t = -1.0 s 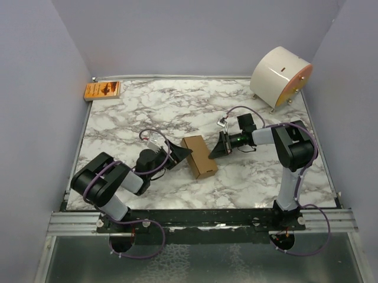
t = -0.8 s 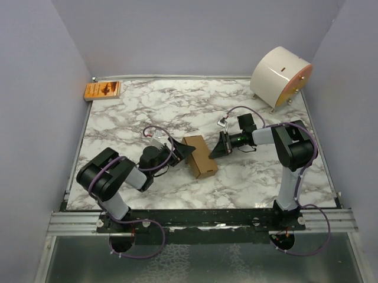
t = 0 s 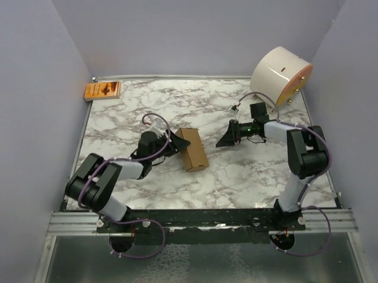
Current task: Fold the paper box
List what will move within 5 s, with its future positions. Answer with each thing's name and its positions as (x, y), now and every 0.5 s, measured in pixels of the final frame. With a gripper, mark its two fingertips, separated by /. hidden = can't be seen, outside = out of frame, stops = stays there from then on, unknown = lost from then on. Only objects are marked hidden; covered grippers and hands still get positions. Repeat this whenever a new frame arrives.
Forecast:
brown cardboard box: (193, 149) (159, 124) (152, 125) stops
robot's left gripper: (183, 145)/(189, 142) (154, 111)/(164, 113) (142, 113)/(154, 119) (151, 119)/(168, 128) (159, 123)/(175, 124) (131, 90)/(145, 88) (110, 65)/(131, 66) (111, 70)/(132, 71) (113, 72)/(134, 72) (119, 77)/(138, 77) (120, 77)/(139, 78)
robot's right gripper: (216, 145)/(218, 143) (222, 139)/(224, 134) (222, 139)/(225, 134) (222, 140)/(225, 134) (225, 140)/(229, 130) (240, 96)/(257, 82) (257, 65)/(281, 50) (259, 66)/(283, 55) (258, 69)/(282, 58) (253, 76)/(275, 62) (251, 77)/(273, 64)

